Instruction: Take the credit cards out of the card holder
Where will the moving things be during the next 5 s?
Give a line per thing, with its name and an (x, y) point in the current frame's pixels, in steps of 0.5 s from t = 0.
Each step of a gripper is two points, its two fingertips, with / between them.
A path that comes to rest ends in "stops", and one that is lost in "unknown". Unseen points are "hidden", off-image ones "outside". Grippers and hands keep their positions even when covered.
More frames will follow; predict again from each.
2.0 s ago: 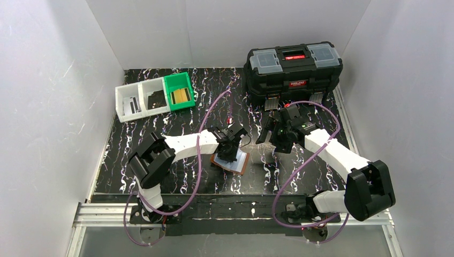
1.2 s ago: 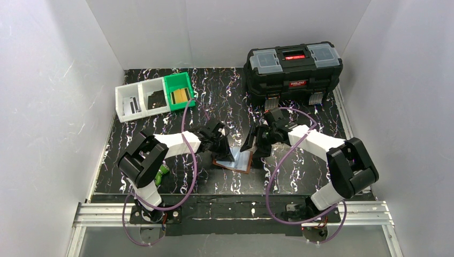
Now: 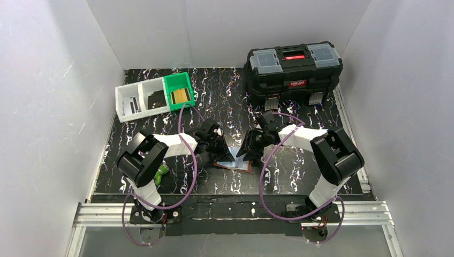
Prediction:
robot's left gripper: (234, 160)/(234, 160) (228, 160)/(234, 158) (219, 157)/(222, 157) (222, 158)/(222, 158) (216, 157)/(217, 157) (212, 154)/(213, 154) (228, 151)/(231, 151) (236, 153)/(240, 152) stops
robot's right gripper: (237, 156)/(243, 159) (240, 156)/(240, 156) (243, 155)/(243, 155) (238, 151)/(240, 152) (226, 151)/(234, 155) (222, 150)/(233, 156) (232, 141)/(242, 145) (247, 151)/(247, 151) (246, 155)/(246, 155) (243, 157)/(243, 157) (243, 153)/(248, 154)

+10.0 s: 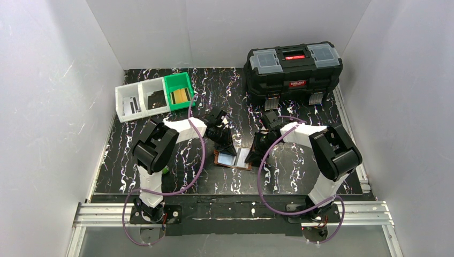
white card with black stripe: (242, 158) (241, 157) (240, 156) (239, 156) (239, 156) (238, 156) (235, 158) (233, 158) (229, 158) (226, 159) (226, 158)
robot's left gripper: (234, 156)/(236, 155) (232, 156)/(236, 154) (231, 157)/(236, 155) (231, 158)/(234, 156) (232, 157)/(232, 157) (231, 157)/(232, 157) (227, 157)/(228, 157) (228, 157)/(229, 157) (223, 156)/(223, 156) stops
robot's right gripper: (246, 161)/(246, 161) (245, 160)/(245, 160) (246, 159)/(246, 159) (245, 159)/(245, 159) (246, 158)/(246, 158) (246, 158)/(246, 158) (248, 158)/(248, 158) (248, 158)/(248, 158) (248, 158)/(248, 158) (250, 154)/(254, 155) (244, 148)/(253, 150)

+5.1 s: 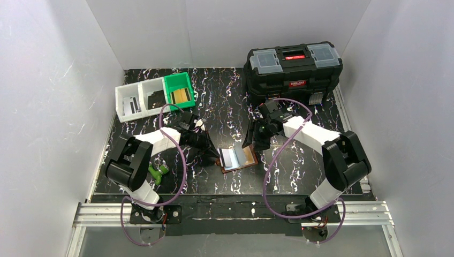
white card with black stripe: (226, 158) (223, 155) (225, 148) (231, 139) (232, 136) (232, 136) (232, 136) (229, 136) (221, 132) hidden hidden
robot's left gripper: (219, 156)/(220, 156) (219, 153)/(220, 153) (223, 147)/(223, 146) (227, 138)/(227, 138) (227, 137)/(227, 137) (227, 137)/(229, 133) (229, 134)/(230, 132) (228, 135)/(228, 134) (203, 119)/(204, 118) (160, 104)/(161, 103) (140, 92)/(141, 92)
robot's right gripper: (243, 146)/(253, 150) (236, 143)/(247, 147) (226, 140)/(238, 147) (229, 131)/(234, 143) (234, 133)/(234, 133) (233, 133)/(233, 133) (232, 132)/(232, 132) (231, 130)/(234, 143) (238, 135)/(246, 145) (242, 140)/(252, 149) (243, 137)/(255, 146)

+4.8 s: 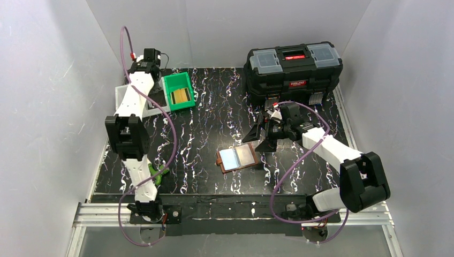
robot's left gripper: (147, 96)/(147, 96) (132, 97)/(133, 97) (129, 99)/(133, 99) (126, 98)/(143, 97) (163, 107)/(180, 101) (205, 145)/(216, 142) (216, 158)/(219, 157) (219, 160)/(220, 160) (223, 154)/(223, 154) stops
robot's right gripper: (243, 140)/(254, 149) (244, 136)/(256, 145) (243, 134)/(256, 143) (245, 135)/(259, 144) (248, 137)/(264, 143) (248, 147)/(260, 150) (247, 152)/(256, 154) (247, 155)/(254, 156) (249, 154)/(256, 156) (250, 156)/(253, 157) (251, 156)/(251, 156)

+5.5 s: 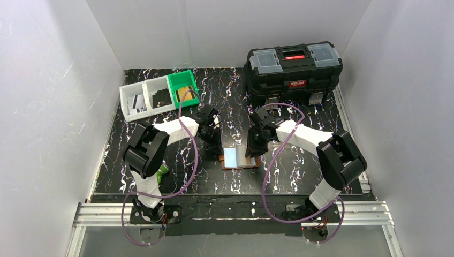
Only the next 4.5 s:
robot's left gripper: (223, 154)/(224, 154) (223, 154)/(224, 154) (218, 154)/(220, 153) (222, 144)/(226, 144) (232, 141)/(236, 139) (236, 148)/(240, 146) (237, 156)/(241, 154) stops
robot's right gripper: (246, 155)/(250, 156) (238, 153)/(250, 155) (236, 154)/(252, 156) (234, 154)/(251, 156) (234, 153)/(247, 155) (247, 152)/(250, 152) (251, 156)/(252, 156) stops

